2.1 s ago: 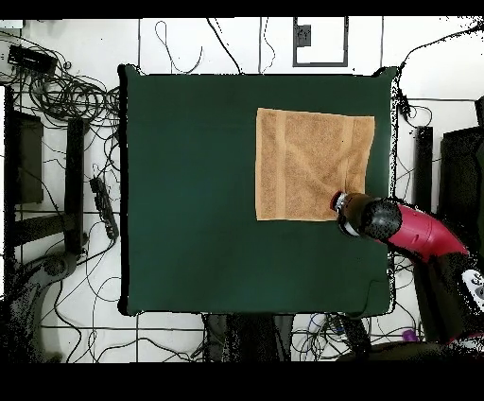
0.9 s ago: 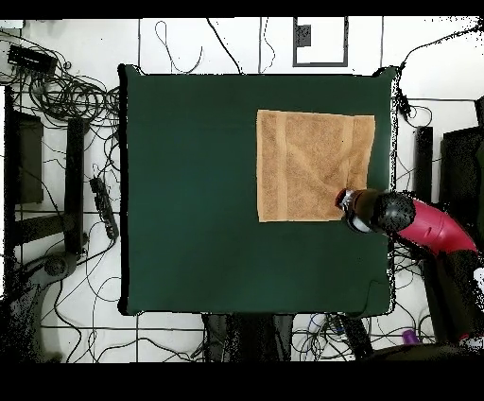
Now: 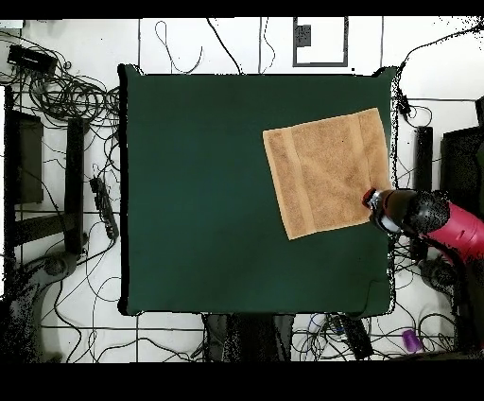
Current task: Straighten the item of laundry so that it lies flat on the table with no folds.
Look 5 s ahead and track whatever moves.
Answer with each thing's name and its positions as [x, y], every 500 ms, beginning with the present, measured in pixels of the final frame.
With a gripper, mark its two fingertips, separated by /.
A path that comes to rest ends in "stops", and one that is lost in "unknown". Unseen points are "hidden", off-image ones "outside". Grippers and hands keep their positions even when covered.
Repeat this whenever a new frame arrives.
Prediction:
orange towel: [330, 173] [330, 173] [330, 172] [325, 171] [316, 169] stops
gripper: [368, 200]/[374, 205] [366, 198]/[378, 206] [366, 194]/[378, 202] [354, 180]/[366, 187] [338, 168]/[351, 174] [349, 162]/[362, 170] [383, 177]/[395, 186] [404, 173]/[418, 183] [387, 150]/[402, 160] [362, 137]/[377, 146] [342, 131]/[357, 141]

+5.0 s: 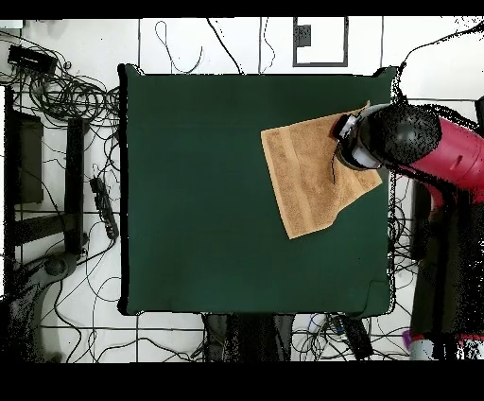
gripper: [344, 132]/[359, 141] [333, 125]/[347, 135] [320, 118]/[332, 130] [305, 117]/[315, 130] [294, 110]/[303, 123] [289, 108]/[297, 121] [283, 106]/[291, 119] [279, 107]/[288, 120] [282, 107]/[290, 121] stops

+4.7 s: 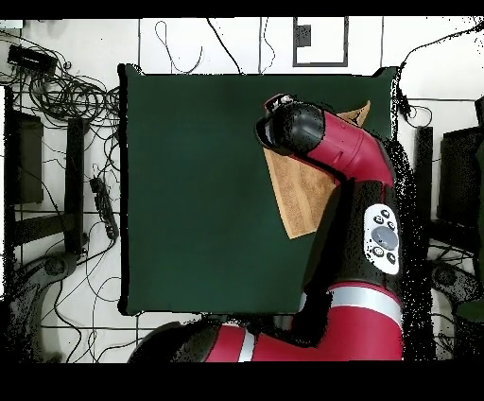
gripper: [285, 108]/[293, 123] [285, 109]/[293, 123] [283, 113]/[290, 128] [280, 117]/[287, 131] [278, 126]/[284, 139] [277, 131]/[283, 143] [277, 130]/[283, 143] [282, 139]/[282, 139] stops

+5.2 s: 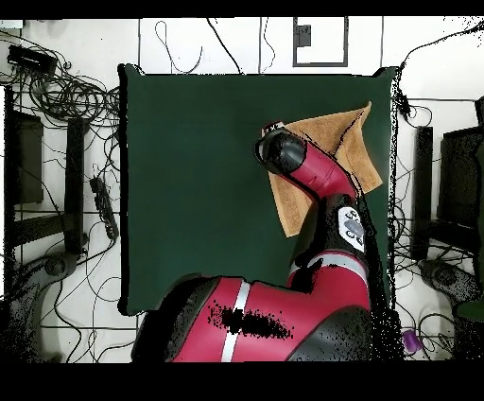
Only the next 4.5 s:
orange towel: [319, 166] [318, 165] [315, 162] [314, 160] [314, 160] [314, 160] [312, 158] [308, 154] [305, 152] [305, 151]
gripper: [281, 137]/[281, 137] [279, 135]/[279, 135] [271, 133]/[271, 133] [269, 132]/[269, 132] [269, 132]/[269, 132] [269, 131]/[269, 131] [266, 128]/[266, 128] [259, 123]/[259, 123] [256, 121]/[256, 121] [256, 119]/[256, 121]

